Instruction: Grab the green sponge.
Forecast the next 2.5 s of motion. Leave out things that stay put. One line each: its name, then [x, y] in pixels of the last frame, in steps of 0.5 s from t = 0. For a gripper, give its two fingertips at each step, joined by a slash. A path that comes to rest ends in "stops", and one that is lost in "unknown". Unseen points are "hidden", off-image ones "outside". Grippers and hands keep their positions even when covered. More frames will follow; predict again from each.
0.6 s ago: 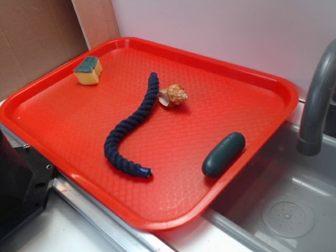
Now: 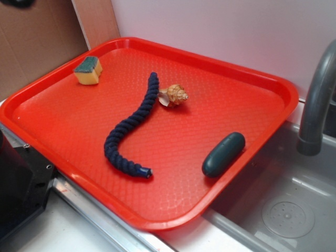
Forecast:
green and yellow sponge: [88, 71] [88, 71] [88, 71] [87, 73] [79, 81] [77, 39]
robot's right gripper: outside/[26, 4] [34, 27]/[68, 24] [63, 45]/[94, 44] [92, 73]/[119, 73] [85, 80]/[104, 82] [85, 31]/[105, 31]

